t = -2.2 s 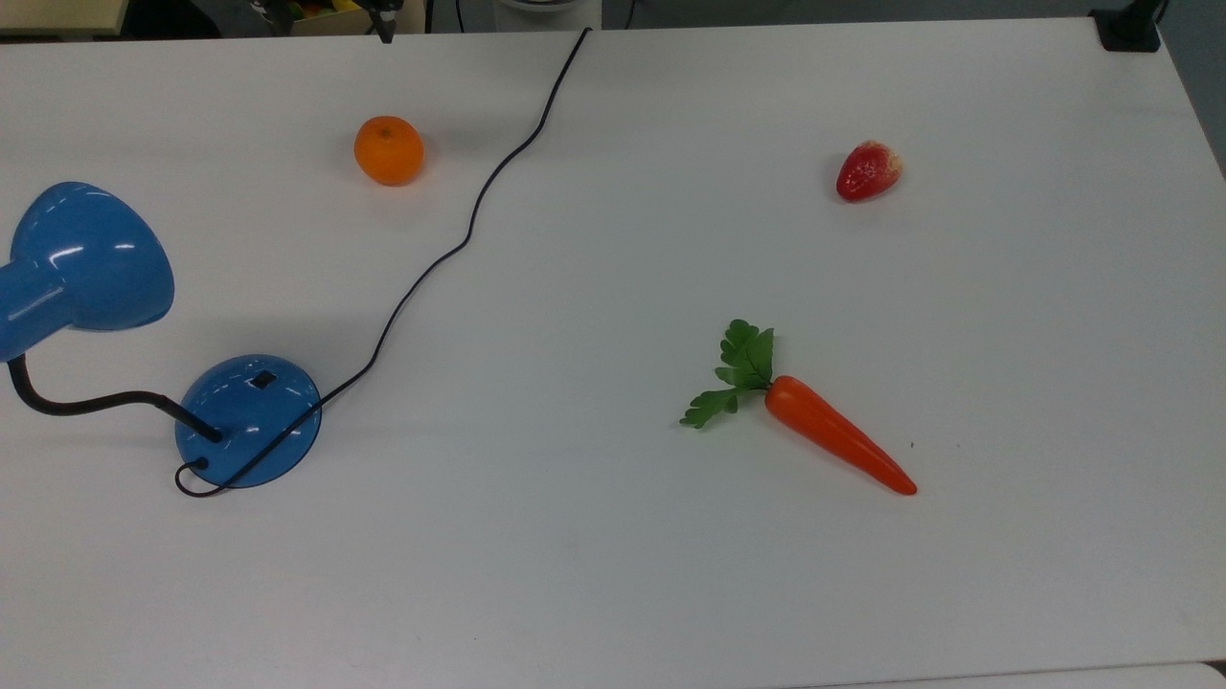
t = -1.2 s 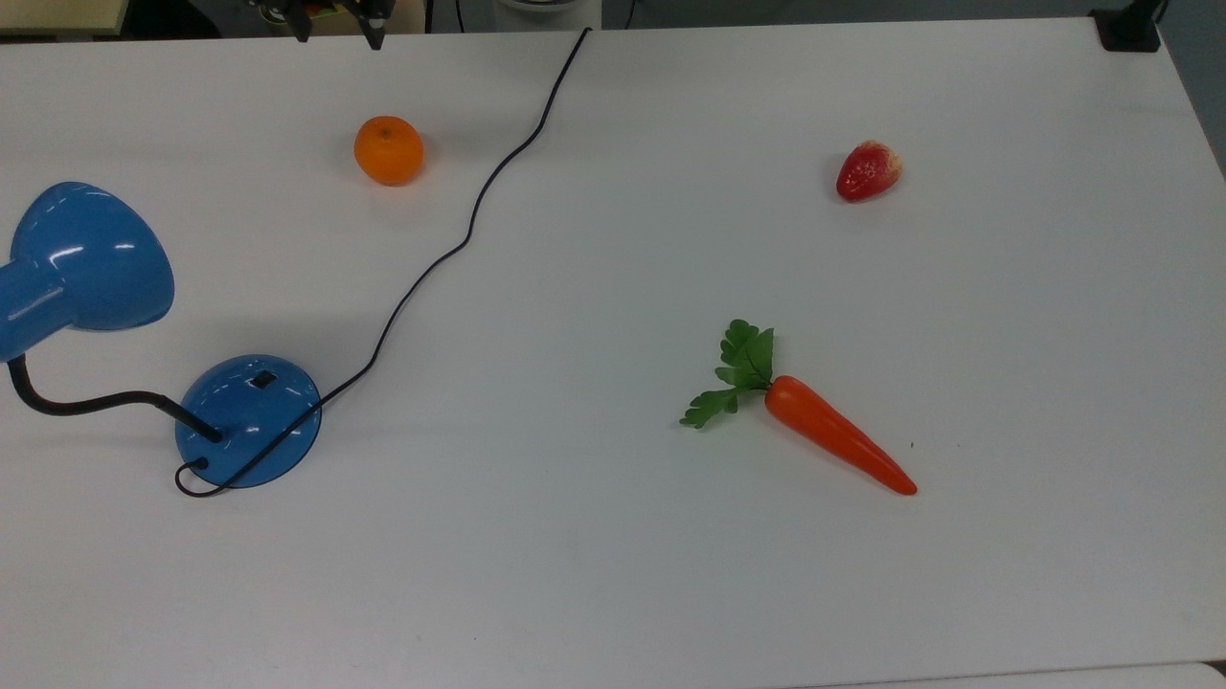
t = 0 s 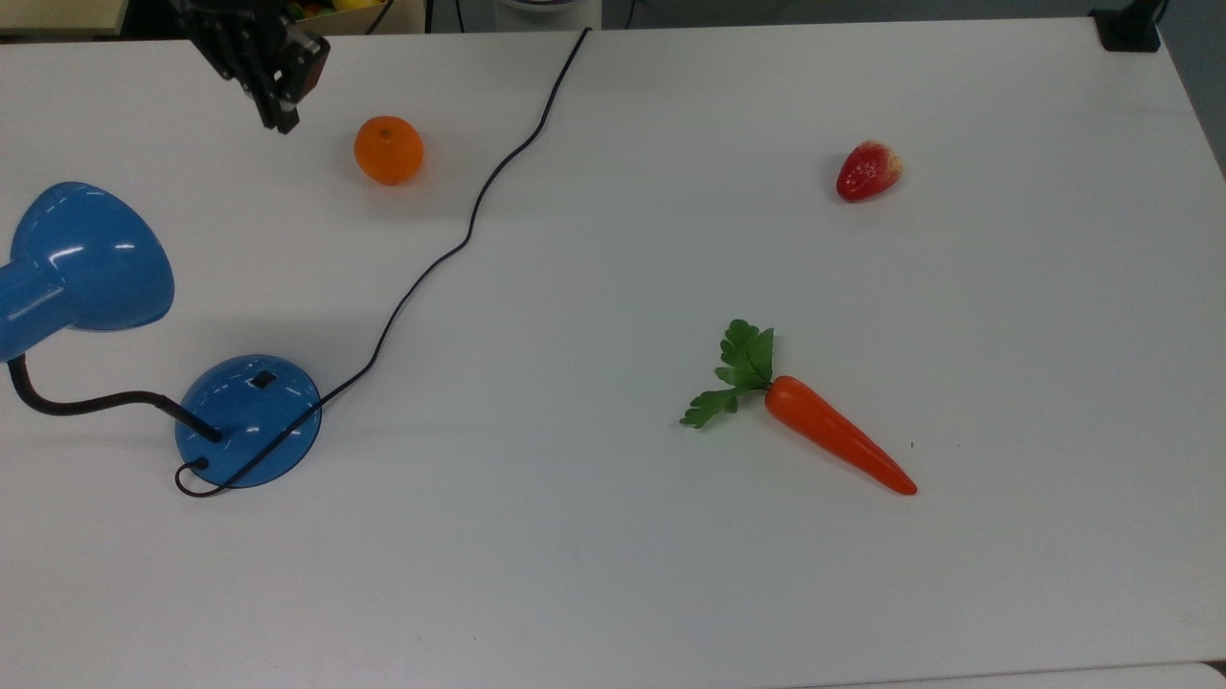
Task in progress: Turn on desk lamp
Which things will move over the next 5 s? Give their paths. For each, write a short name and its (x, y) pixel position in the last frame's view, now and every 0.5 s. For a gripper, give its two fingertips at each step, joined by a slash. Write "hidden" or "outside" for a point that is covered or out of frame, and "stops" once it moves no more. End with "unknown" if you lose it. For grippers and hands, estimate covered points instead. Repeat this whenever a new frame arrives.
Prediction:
gripper: (273, 127)/(287, 132) (267, 209)/(279, 215) (287, 280)/(296, 285) (286, 327)/(294, 333) (257, 356)/(266, 362) (256, 371)/(265, 377) (258, 374)/(265, 378) (265, 379)/(267, 380) (266, 381)/(266, 381) (244, 382)/(244, 382) (246, 383)/(246, 383)

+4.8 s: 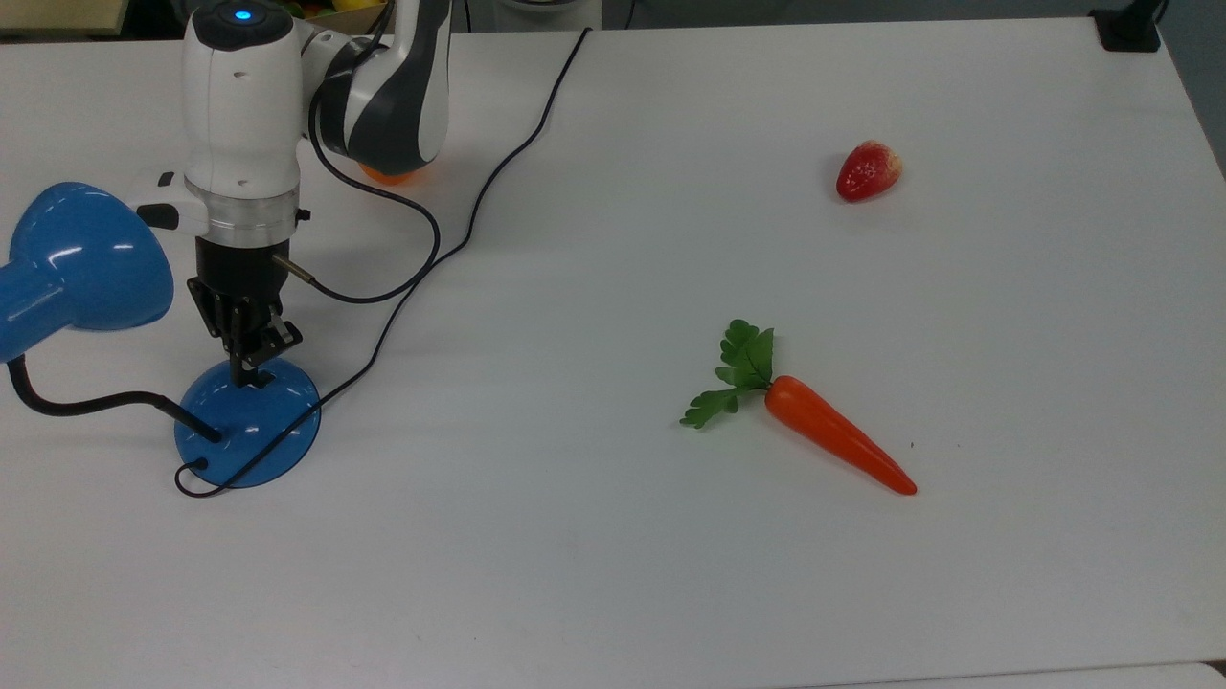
gripper: (245, 382)/(246, 383) (246, 383)/(247, 383) (248, 383)/(249, 384) (252, 385)/(253, 385) (253, 385)/(253, 385) (252, 386)/(253, 387) (252, 388)/(253, 388) (239, 381)/(239, 382) (267, 302)/(267, 302) (315, 183)/(327, 187) (325, 77)/(393, 84)

